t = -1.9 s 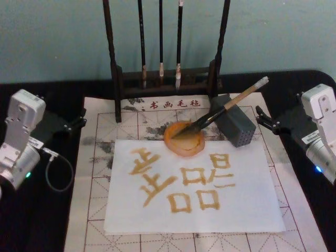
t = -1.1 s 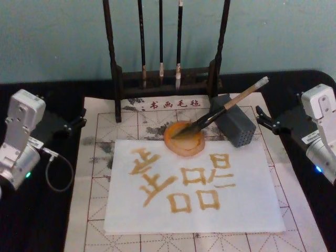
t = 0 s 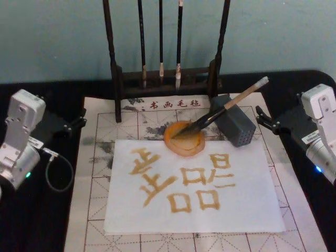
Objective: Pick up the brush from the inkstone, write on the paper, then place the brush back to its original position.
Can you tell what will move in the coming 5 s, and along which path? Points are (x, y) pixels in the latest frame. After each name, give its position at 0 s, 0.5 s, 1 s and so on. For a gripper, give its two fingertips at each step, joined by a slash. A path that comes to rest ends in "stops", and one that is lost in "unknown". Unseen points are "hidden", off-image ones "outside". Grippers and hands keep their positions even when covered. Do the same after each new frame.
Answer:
robot's right gripper: (259, 107)/(289, 90) (259, 107)/(289, 90) (258, 107)/(288, 93) (253, 109)/(279, 103) (252, 102)/(273, 109) (243, 90)/(261, 103) (233, 85)/(251, 100) (231, 84)/(249, 99) (231, 83)/(249, 98) (232, 84)/(248, 97) (237, 87)/(244, 94)

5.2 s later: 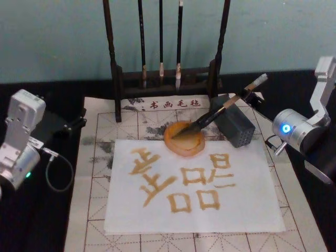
large calligraphy brush with wooden handle: (218, 110) (218, 110) (219, 109) (223, 99) (228, 94) (232, 94) (240, 97) (250, 111) (249, 134) (238, 143) (234, 147)
robot's right gripper: (239, 89)/(243, 93) (239, 89)/(243, 93) (239, 87)/(243, 90) (240, 74)/(244, 77) (240, 66)/(245, 66) (238, 69)/(244, 68) (246, 67)/(252, 66) (253, 88)/(258, 85) (251, 110)/(256, 106) (239, 121)/(244, 116) (235, 125)/(240, 120)

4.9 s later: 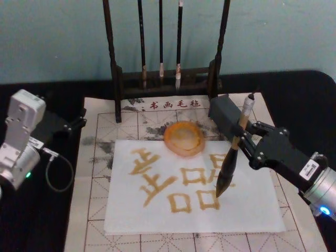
large calligraphy brush with wooden handle: (234, 146) (233, 147) (234, 149) (237, 151) (244, 152) (251, 153) (258, 152) (265, 150) (272, 148) (265, 128) (256, 105)
robot's right gripper: (235, 124)/(240, 120) (234, 125)/(239, 120) (233, 127)/(239, 122) (240, 128)/(245, 123) (246, 131)/(251, 126) (254, 132)/(259, 127) (263, 132)/(269, 127) (272, 131)/(278, 127) (275, 128)/(281, 123) (279, 100)/(285, 96) (269, 69)/(275, 68)

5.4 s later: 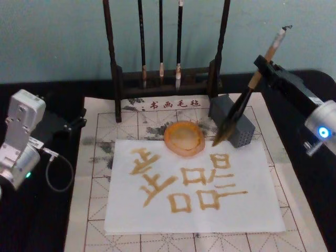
large calligraphy brush with wooden handle: (250, 89) (236, 90) (223, 92) (220, 96) (221, 100) (219, 105) (217, 108) (218, 109) (218, 110) stops
robot's right gripper: (260, 58)/(265, 59) (247, 55)/(251, 59) (241, 68)/(244, 72) (244, 75)/(247, 79) (242, 79)/(245, 83) (239, 85)/(242, 88) (238, 88)/(242, 92) (238, 88)/(242, 91) (235, 84)/(243, 94) (232, 80)/(247, 98) (235, 82)/(250, 100)

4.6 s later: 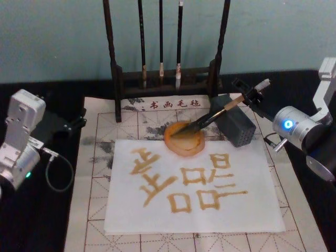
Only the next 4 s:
robot's right gripper: (232, 80)/(247, 98) (238, 83)/(253, 101) (246, 100)/(264, 111) (239, 117)/(267, 111) (234, 131)/(263, 115) (232, 134)/(261, 117) stops

